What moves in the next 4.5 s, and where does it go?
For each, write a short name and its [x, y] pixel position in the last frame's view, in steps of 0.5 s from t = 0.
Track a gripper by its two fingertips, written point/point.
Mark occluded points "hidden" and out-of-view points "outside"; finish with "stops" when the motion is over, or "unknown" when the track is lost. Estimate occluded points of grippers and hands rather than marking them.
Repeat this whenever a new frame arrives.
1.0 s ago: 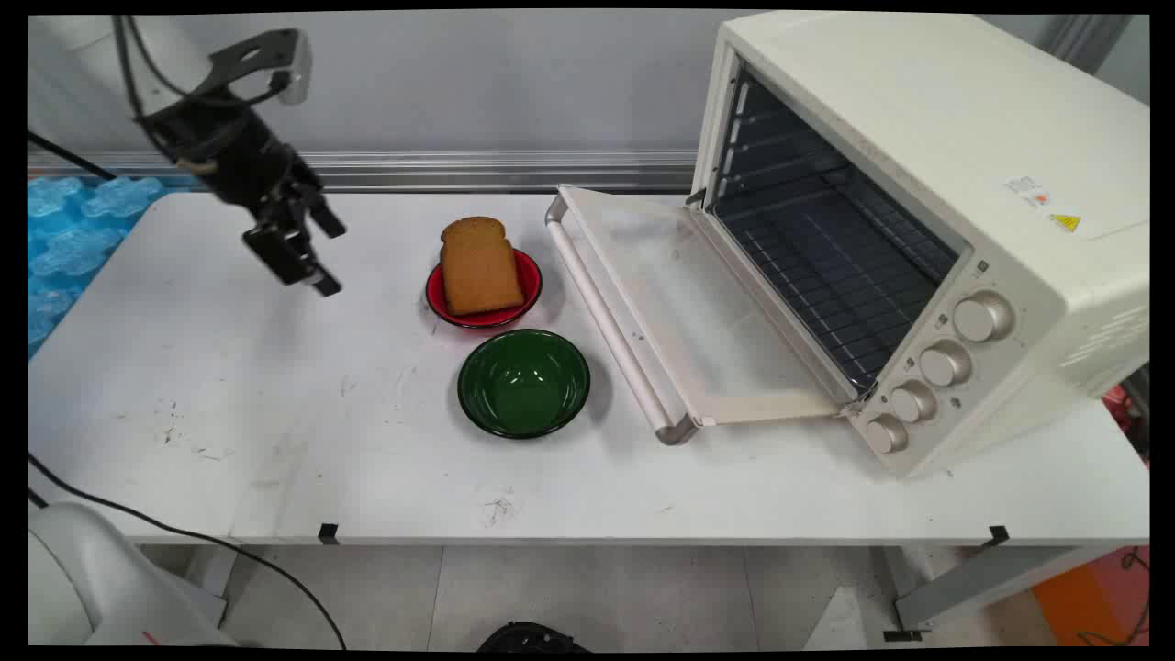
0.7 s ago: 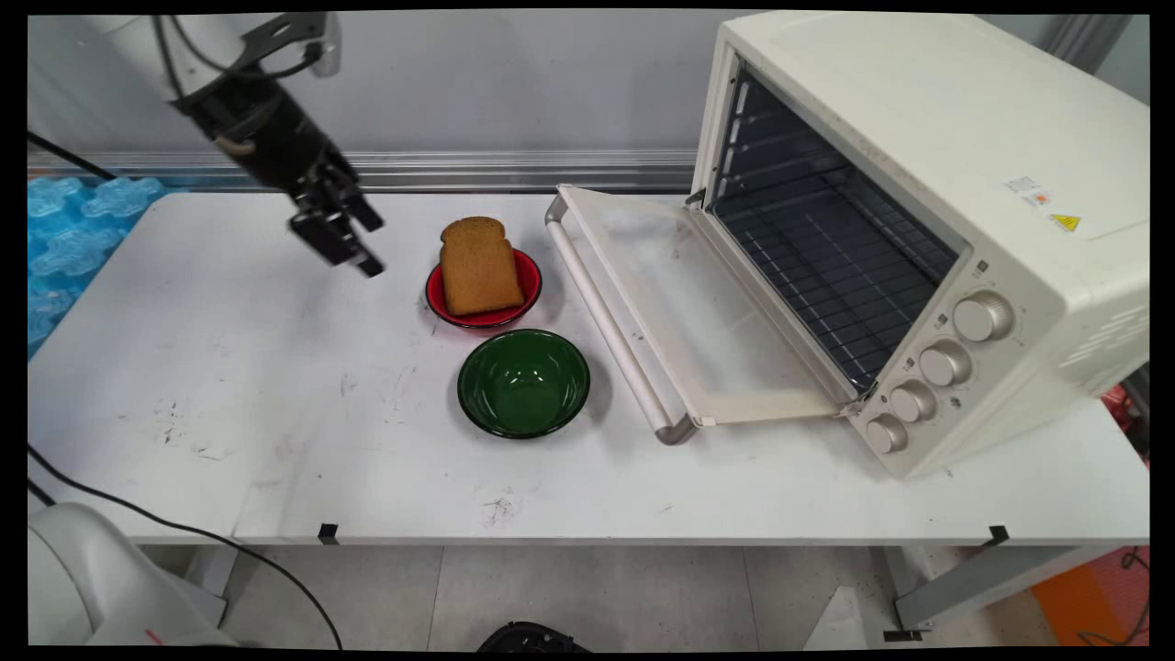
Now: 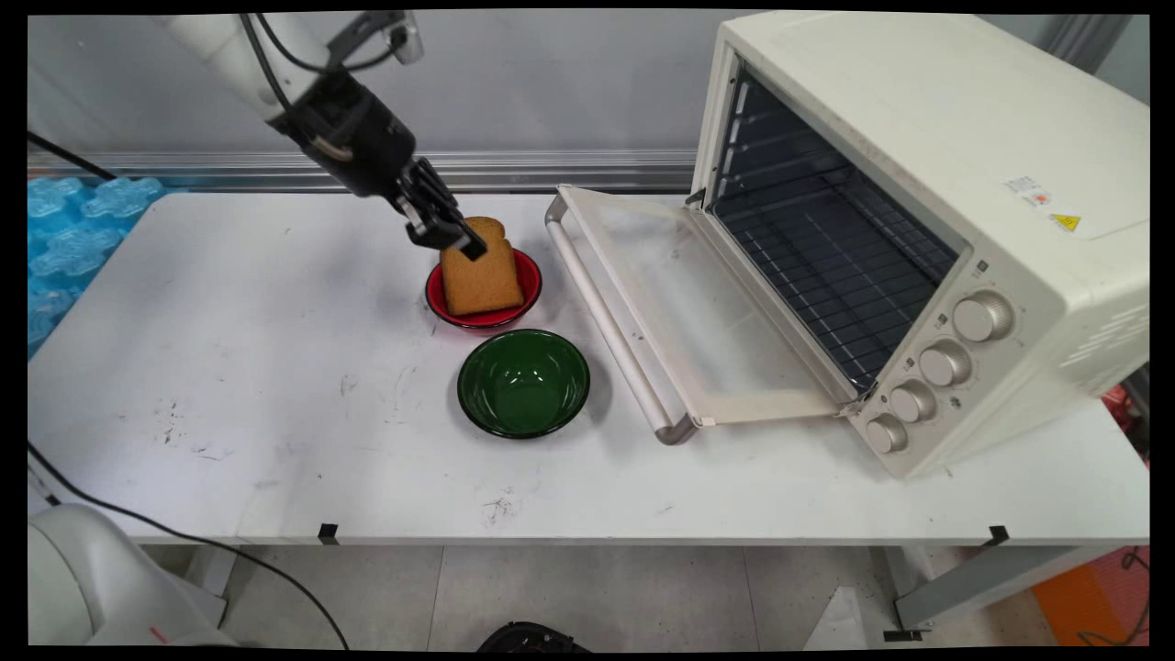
glass oven door with handle: [690, 307] [690, 307] [690, 307] [690, 307] [690, 307] [691, 305] [698, 294] [708, 279] [728, 258] [778, 231]
black robot gripper: [477, 252]/[457, 213] [509, 278]/[490, 245] [538, 296]/[520, 264] [559, 303]/[537, 270] [578, 309]/[554, 276] [590, 309]/[565, 277] [605, 295]/[581, 264] [621, 269]/[597, 238] [649, 233]/[625, 203] [678, 202]/[654, 176]

